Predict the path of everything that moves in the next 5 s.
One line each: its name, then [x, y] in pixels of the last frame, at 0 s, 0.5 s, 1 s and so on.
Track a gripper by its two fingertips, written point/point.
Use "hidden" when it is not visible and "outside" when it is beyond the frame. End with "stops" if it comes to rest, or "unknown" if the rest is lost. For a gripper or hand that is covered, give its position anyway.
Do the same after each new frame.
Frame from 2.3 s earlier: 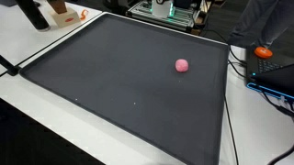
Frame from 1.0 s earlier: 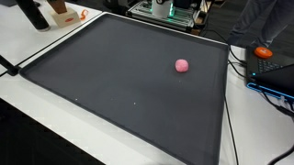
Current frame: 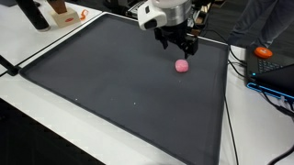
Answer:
gripper: [166, 48]/[185, 56] [167, 57]/[182, 68] [164, 57]/[176, 69] [159, 56]/[168, 69] [159, 56]/[170, 68] [167, 59]/[182, 67] [167, 62]/[186, 67] [179, 67]/[201, 66] [185, 70]/[205, 63] [190, 68]/[206, 59] [189, 67]/[203, 57]

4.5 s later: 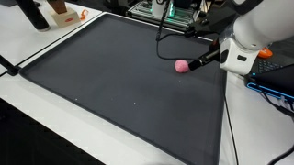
gripper: [190, 68]/[206, 59] [189, 67]/[203, 57] [189, 66]/[202, 56] [186, 63]/[200, 56] [181, 58]/[199, 53] [178, 54]/[201, 50] [179, 55]/[201, 51] [178, 61]/[198, 57] [173, 62]/[192, 58] [173, 63]/[191, 59] [174, 65]/[187, 62]

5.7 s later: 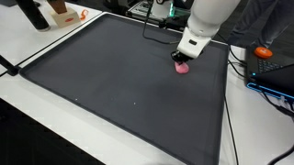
gripper: [179, 64]/[181, 64] [180, 64]/[181, 64] [180, 65]/[181, 64] [175, 65]/[186, 63] [173, 63]/[193, 60] [168, 62]/[191, 62] [161, 55]/[180, 61] [162, 53]/[177, 61] [167, 54]/[177, 64] [170, 52]/[176, 62] [169, 50]/[173, 60]

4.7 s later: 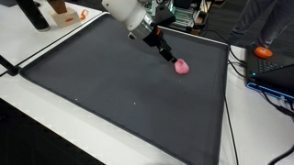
gripper: [170, 51]/[175, 61] [168, 50]/[172, 60] [169, 49]/[172, 59] [169, 50]/[174, 60] [167, 53]/[177, 64] [170, 61]/[187, 69] [176, 67]/[197, 70] [183, 67]/[204, 66] [187, 67]/[204, 61] [190, 71]/[201, 61] [192, 74]/[197, 61]

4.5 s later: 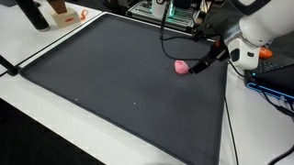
gripper: [190, 72]/[201, 61] [193, 74]/[197, 61] [193, 74]/[197, 60] [191, 73]/[196, 58] [189, 64]/[199, 52] [189, 51]/[208, 44] [190, 43]/[213, 40] [189, 49]/[213, 50] [182, 56]/[204, 63] [178, 56]/[196, 67] [177, 57]/[192, 69]

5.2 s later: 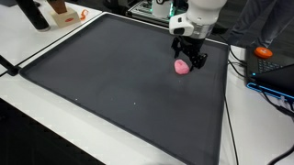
gripper: [176, 58]/[191, 70] [177, 63]/[185, 70] [181, 65]/[182, 67] [181, 66]/[182, 66] [179, 63]/[184, 68] [175, 55]/[190, 66] [174, 53]/[193, 60] [177, 61]/[197, 63] [183, 67]/[201, 64] [188, 70]/[202, 63] [189, 72]/[202, 63]

